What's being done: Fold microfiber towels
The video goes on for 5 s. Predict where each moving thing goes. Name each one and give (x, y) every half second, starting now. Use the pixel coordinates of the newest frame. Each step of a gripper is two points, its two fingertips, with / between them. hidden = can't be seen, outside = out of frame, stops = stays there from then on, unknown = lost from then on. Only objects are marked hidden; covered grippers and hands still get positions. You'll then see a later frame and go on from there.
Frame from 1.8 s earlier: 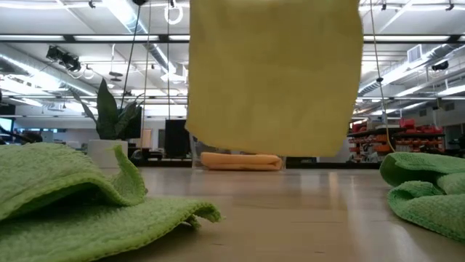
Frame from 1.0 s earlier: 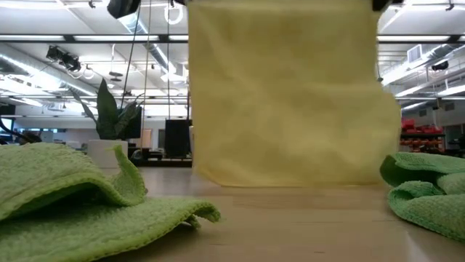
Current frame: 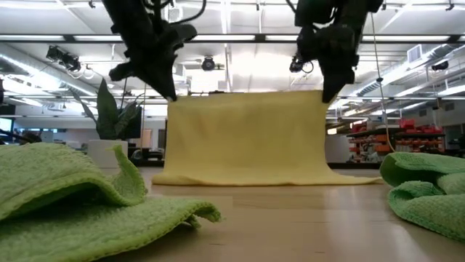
yellow microfiber towel: (249, 144) (252, 147) (254, 149) (263, 159) (265, 166) (266, 168) (266, 172) (266, 176) stops
robot's left gripper: (174, 102)/(174, 102) (181, 106)/(181, 106) (175, 105)/(175, 105) (171, 130)/(171, 130) (174, 151)/(174, 151) (162, 155)/(170, 147) (155, 153)/(164, 141) (148, 130)/(158, 118) (151, 141)/(167, 130) (147, 150)/(166, 138) (141, 160)/(165, 146)
robot's right gripper: (327, 103)/(327, 103) (324, 126)/(324, 126) (340, 118)/(340, 118) (363, 149)/(363, 149) (365, 148)/(365, 148) (392, 159)/(390, 162) (403, 155)/(399, 162) (383, 134)/(382, 140) (362, 130)/(365, 138) (360, 158)/(365, 167) (353, 165)/(359, 173)

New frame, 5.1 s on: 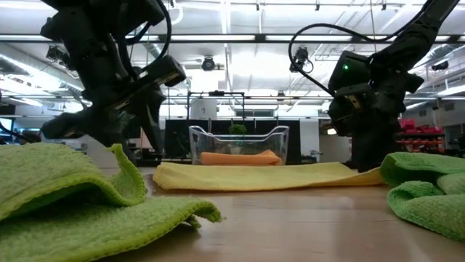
yellow microfiber towel: (266, 177) (266, 177) (266, 177) (266, 177) (266, 177) (268, 176) (270, 174) (274, 168) (280, 159) (289, 156) (296, 158)
robot's left gripper: (138, 166)/(162, 153) (144, 184)/(171, 169) (149, 183)/(176, 169) (155, 187)/(181, 173) (158, 192)/(183, 179) (169, 188)/(177, 184) (189, 175)/(190, 174) (230, 137)/(230, 136) (248, 114)/(249, 114) (275, 117)/(275, 117) (306, 122)/(306, 121)
robot's right gripper: (355, 165)/(361, 172) (356, 168)/(362, 175) (354, 167)/(360, 175) (350, 166)/(357, 174) (352, 165)/(359, 174) (346, 165)/(351, 172) (345, 175)/(346, 176) (330, 181)/(330, 181) (324, 186)/(324, 186) (322, 185)/(322, 185) (320, 184)/(320, 184)

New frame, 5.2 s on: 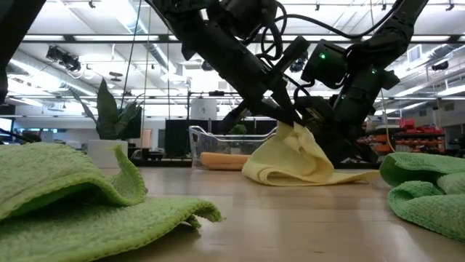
yellow microfiber towel: (296, 159) (300, 160) (300, 160) (305, 164) (307, 163) (309, 167) (311, 170) stops
robot's left gripper: (303, 127)/(303, 126) (300, 129)/(300, 128) (297, 129)/(298, 129) (301, 142)/(301, 142) (311, 132)/(316, 128) (330, 142)/(339, 131) (306, 140)/(316, 131) (227, 149)/(238, 146) (234, 138)/(243, 132) (238, 145)/(250, 133) (237, 168)/(257, 150)
robot's right gripper: (320, 184)/(320, 184) (323, 172)/(325, 173) (321, 165)/(328, 169) (321, 125)/(328, 130) (322, 123)/(329, 129) (322, 118)/(328, 124) (335, 108)/(342, 114) (355, 104)/(360, 112) (374, 70)/(377, 81) (382, 80)/(384, 91) (376, 81)/(379, 92)

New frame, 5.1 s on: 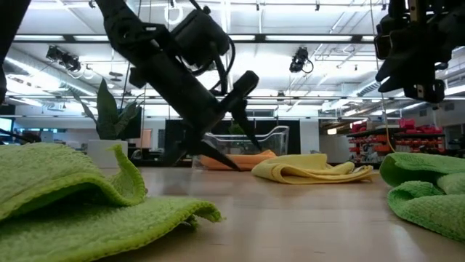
yellow microfiber towel: (311, 170) (316, 170) (321, 170) stops
robot's left gripper: (243, 170)/(263, 151) (274, 177)/(292, 156) (275, 176)/(291, 159) (278, 178)/(292, 163) (279, 174)/(287, 165) (280, 173)/(286, 167) (278, 176)/(290, 165) (278, 176)/(291, 164) (278, 176)/(292, 163) (280, 175)/(293, 163) (285, 170)/(296, 159)
robot's right gripper: (376, 81)/(379, 92) (374, 80)/(377, 91) (374, 78)/(377, 90) (373, 79)/(376, 90) (379, 98)/(384, 107) (380, 144)/(389, 155) (366, 150)/(379, 164) (369, 166)/(384, 179) (357, 165)/(372, 179) (346, 170)/(361, 183) (345, 171)/(359, 183)

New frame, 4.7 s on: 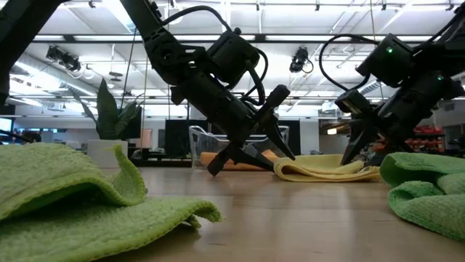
yellow microfiber towel: (324, 170) (323, 169) (323, 169) (314, 159) (291, 133) (272, 108) (256, 107) (248, 123) (257, 125) (262, 129) (249, 139)
robot's left gripper: (281, 174)/(294, 161) (287, 168)/(294, 161) (289, 165)/(290, 164) (292, 140)/(293, 139) (276, 107)/(277, 106) (259, 83)/(260, 83) (240, 90)/(241, 90) (245, 105)/(245, 105) (255, 90)/(255, 90) (259, 105)/(260, 105) (236, 125)/(236, 125)
robot's right gripper: (346, 171)/(362, 184) (347, 173)/(358, 182) (350, 177)/(351, 178) (328, 157)/(328, 157) (305, 126)/(305, 126) (286, 95)/(286, 95) (278, 88)/(278, 88) (250, 120)/(250, 120) (268, 108)/(268, 108) (277, 114)/(277, 114) (265, 132)/(265, 132)

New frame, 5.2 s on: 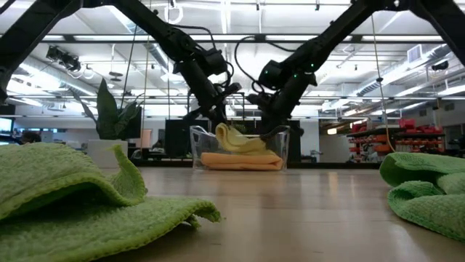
yellow microfiber towel: (242, 143) (240, 148) (229, 149) (226, 150) stops
clear plastic bin: (240, 148) (240, 148) (230, 148) (228, 148) stops
orange folded towel: (242, 161) (242, 161) (232, 161) (229, 161) stops
lime green microfiber towel: (84, 204) (84, 204) (84, 204) (84, 204) (84, 204) (84, 204) (84, 204) (84, 204) (84, 204) (87, 204) (96, 206)
robot's left gripper: (228, 130)/(228, 130) (221, 145)/(224, 144) (208, 146)/(217, 142) (203, 128)/(212, 123) (188, 93)/(195, 89) (159, 62)/(164, 58) (97, 37)/(109, 30) (1, 47)/(27, 36) outside/(6, 129) outside/(16, 165) (40, 165)/(62, 159)
robot's right gripper: (259, 143)/(259, 143) (258, 135)/(262, 138) (259, 132)/(266, 136) (256, 130)/(263, 135) (263, 84)/(269, 90) (321, 30)/(324, 39) (391, 42)/(389, 55) (400, 59)/(397, 71) (394, 54)/(391, 66) (393, 52)/(390, 65) (387, 47)/(385, 61)

